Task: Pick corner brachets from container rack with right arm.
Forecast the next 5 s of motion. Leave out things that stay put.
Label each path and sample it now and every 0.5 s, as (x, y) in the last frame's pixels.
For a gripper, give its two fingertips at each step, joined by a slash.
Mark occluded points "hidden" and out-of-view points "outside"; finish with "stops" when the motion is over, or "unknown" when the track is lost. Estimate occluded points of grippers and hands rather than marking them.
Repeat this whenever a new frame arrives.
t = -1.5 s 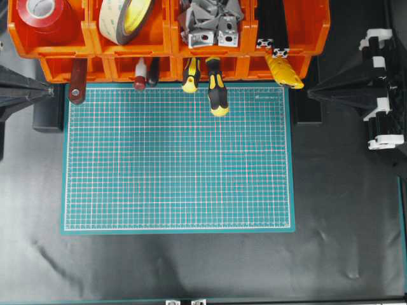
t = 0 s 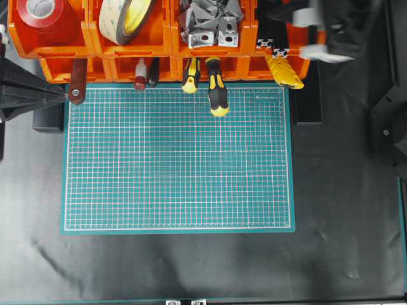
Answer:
grey metal corner bracket: (207, 11) (205, 10) (203, 9) (201, 9) (200, 10) (204, 8) (211, 5) (215, 6) (253, 136) (209, 190) hidden
grey metal corner bracket: (207, 21) hidden hidden hidden hidden hidden (214, 13) (217, 13) (251, 150) (210, 201) hidden
robot's left gripper: (65, 86)/(65, 91) (63, 82)/(62, 87) (62, 82)/(62, 87) (61, 82)/(61, 87) (61, 81)/(61, 87) (57, 78)/(57, 83) (55, 76)/(54, 82) (54, 83)/(53, 88) (46, 82)/(45, 88) (36, 79)/(35, 84) (36, 79)/(35, 85)
robot's right gripper: (267, 16)/outside (223, 21)/outside (205, 20)/outside (198, 28)/outside (196, 20)/outside (194, 18)/outside outside (219, 20)/outside (253, 165)/(241, 129) (216, 209)/(204, 181) (190, 192)/(180, 167)

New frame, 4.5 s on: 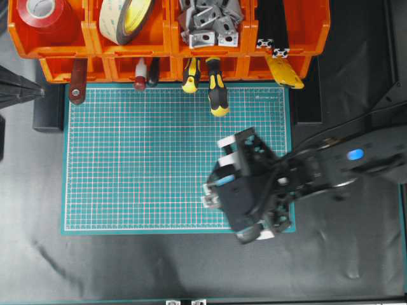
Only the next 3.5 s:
grey metal corner bracket: (209, 190) hidden hidden hidden (194, 154) stops
grey metal corner bracket: (210, 201) hidden hidden hidden (195, 185) stops
robot's left gripper: (36, 79)/(35, 84) (36, 79)/(35, 85) (34, 78)/(34, 84) (31, 82)/(31, 88) (19, 78)/(18, 85) (4, 86)/(2, 93) stops
robot's right gripper: (216, 209)/(204, 181) (190, 192)/(180, 167) (189, 189)/(180, 164) (190, 195)/(179, 155) (202, 214)/(191, 168) (275, 204)/(260, 150) (340, 174)/(322, 116) (365, 140)/(352, 83)

